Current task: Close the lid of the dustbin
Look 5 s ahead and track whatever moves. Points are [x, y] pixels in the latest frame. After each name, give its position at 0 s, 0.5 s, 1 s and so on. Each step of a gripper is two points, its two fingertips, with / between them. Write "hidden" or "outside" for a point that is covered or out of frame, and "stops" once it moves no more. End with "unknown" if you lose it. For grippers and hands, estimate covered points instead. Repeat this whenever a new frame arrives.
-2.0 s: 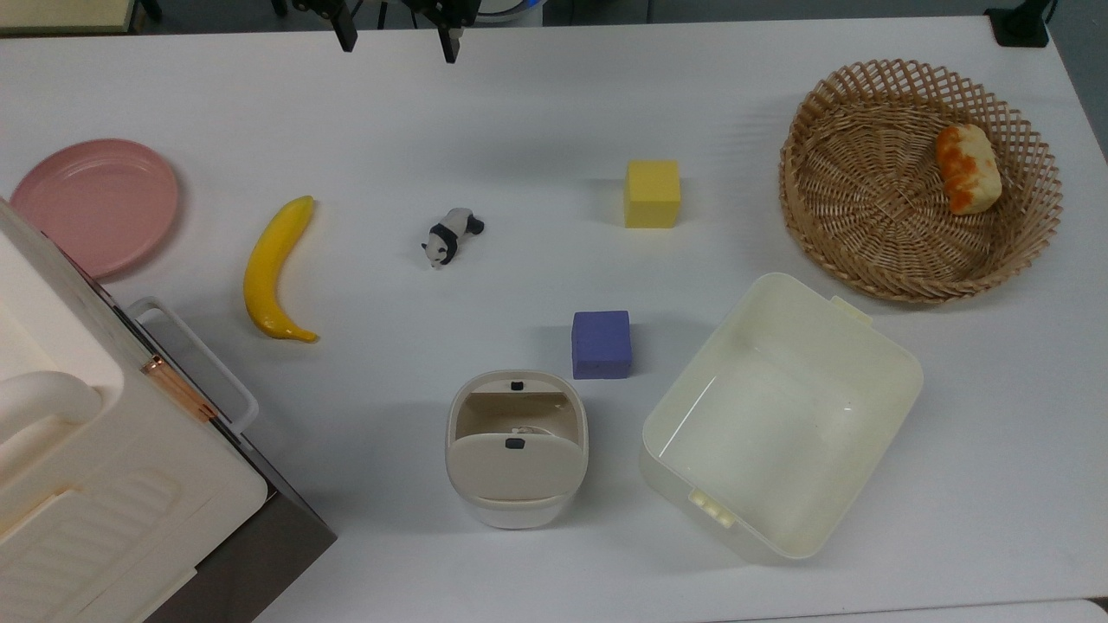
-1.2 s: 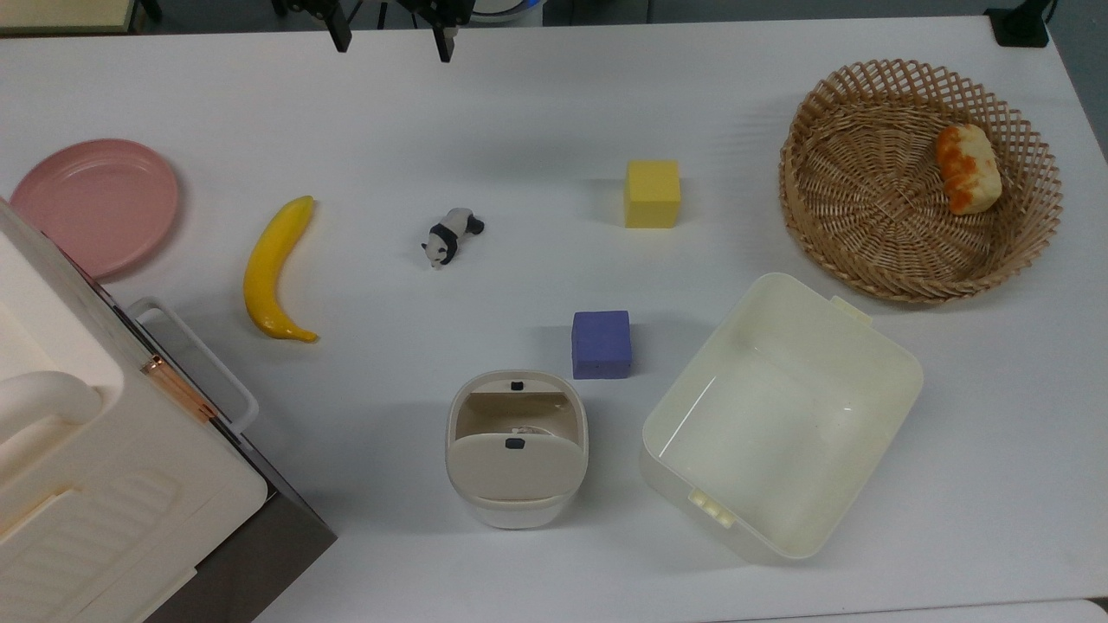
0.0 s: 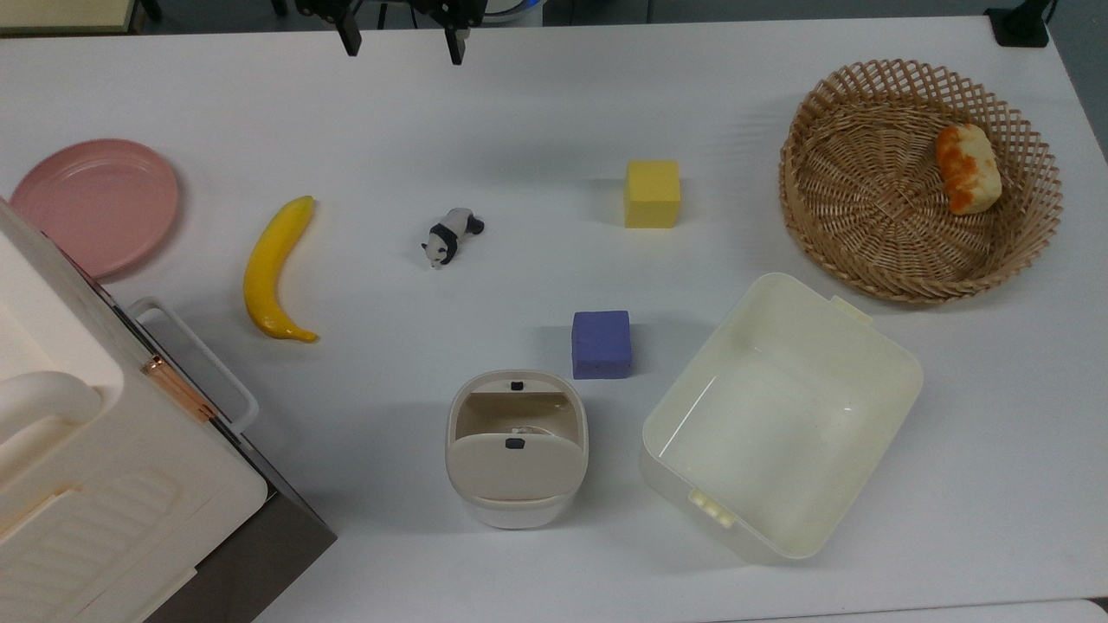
gripper: [363, 57]/[456, 64] [368, 63]/[460, 70] [370, 64]/[462, 70] [386, 76]/[459, 82] [434, 89]/[455, 89] [449, 141]/[465, 141] [502, 304]/[516, 304] [491, 392]/[501, 393] [473, 472]/[480, 472] [495, 507]/[502, 507] [489, 488]/[496, 488]

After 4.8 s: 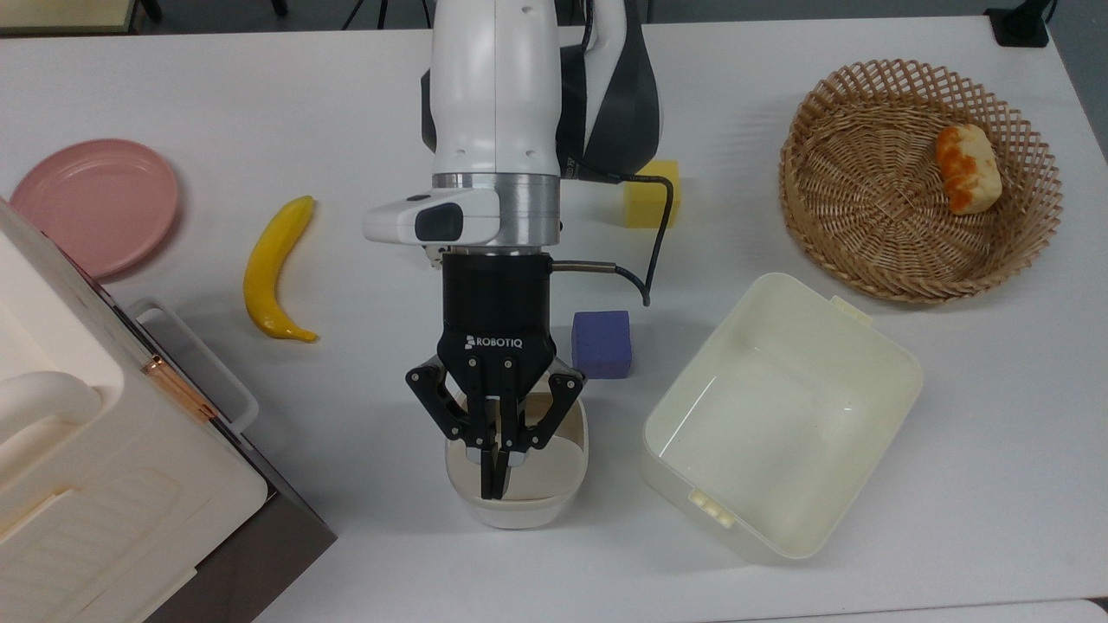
gripper: [491, 494]/[498, 495] [496, 477]/[502, 478] [518, 452]/[519, 452] [542, 447]/[542, 447] [548, 445]/[549, 445] [550, 444]/[551, 444] [551, 445]/[552, 445] [551, 444]/[552, 444] [547, 440]/[548, 440] [513, 429]/[514, 429] [499, 404]/[499, 404]

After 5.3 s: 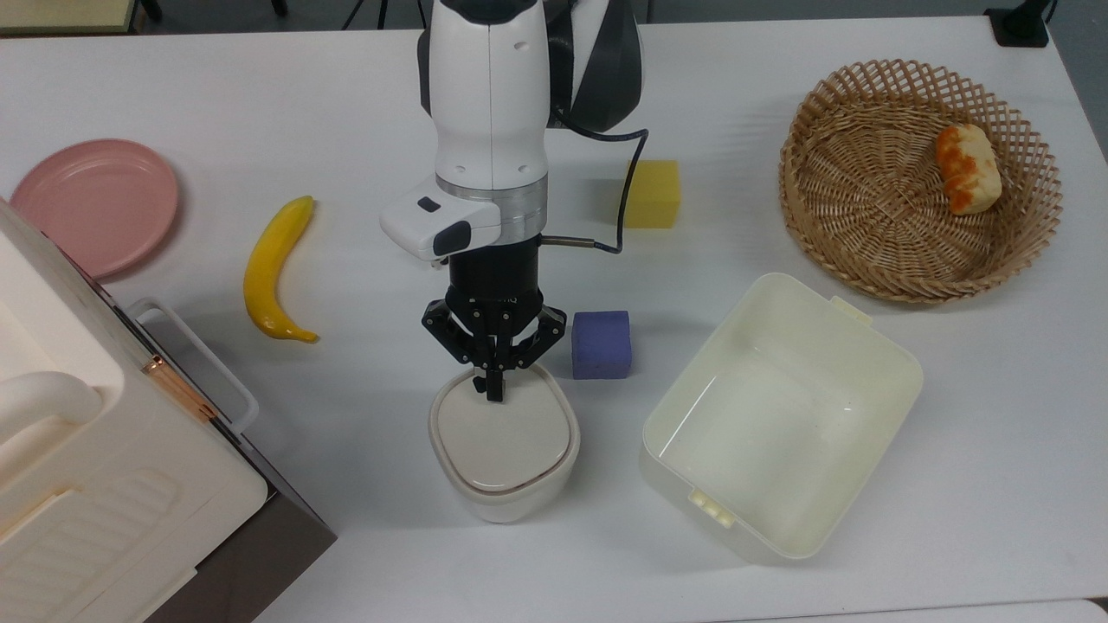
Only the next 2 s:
gripper: [497, 400]/[498, 400] [493, 397]/[494, 397] [458, 280]/[459, 281] [431, 96]/[438, 95] [382, 36]/[446, 34]

